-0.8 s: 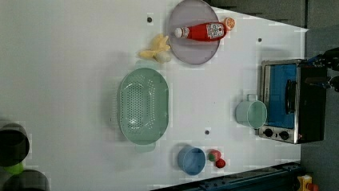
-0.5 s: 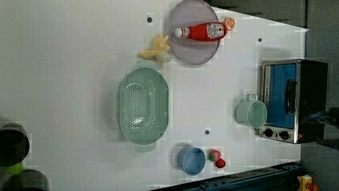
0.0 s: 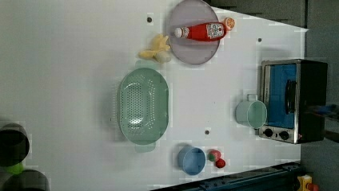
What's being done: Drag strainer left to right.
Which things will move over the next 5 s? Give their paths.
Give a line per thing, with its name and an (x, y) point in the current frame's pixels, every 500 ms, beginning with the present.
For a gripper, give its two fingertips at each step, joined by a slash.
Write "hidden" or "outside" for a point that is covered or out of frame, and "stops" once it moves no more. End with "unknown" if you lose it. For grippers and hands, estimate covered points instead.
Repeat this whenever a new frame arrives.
green oval strainer: (144, 106) (144, 106) (144, 106) (144, 106) (144, 106) (152, 106) (170, 104) (190, 104) (206, 104) (218, 104) (229, 104)
black robot gripper: (305, 111)/(322, 133) (190, 112)/(209, 135) (154, 104)/(166, 130) (143, 97)/(148, 124) (147, 94)/(151, 119) (156, 94)/(159, 118) (176, 91)/(178, 115) (195, 92)/(196, 115) (208, 93)/(209, 115) (221, 92)/(222, 114) (233, 92)/(234, 112)

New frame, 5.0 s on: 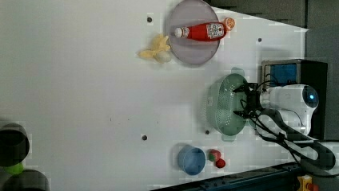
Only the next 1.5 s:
black robot gripper: (233, 91)/(233, 112) (237, 96)/(244, 117) (279, 101)/(287, 124) (316, 105)/(326, 131)

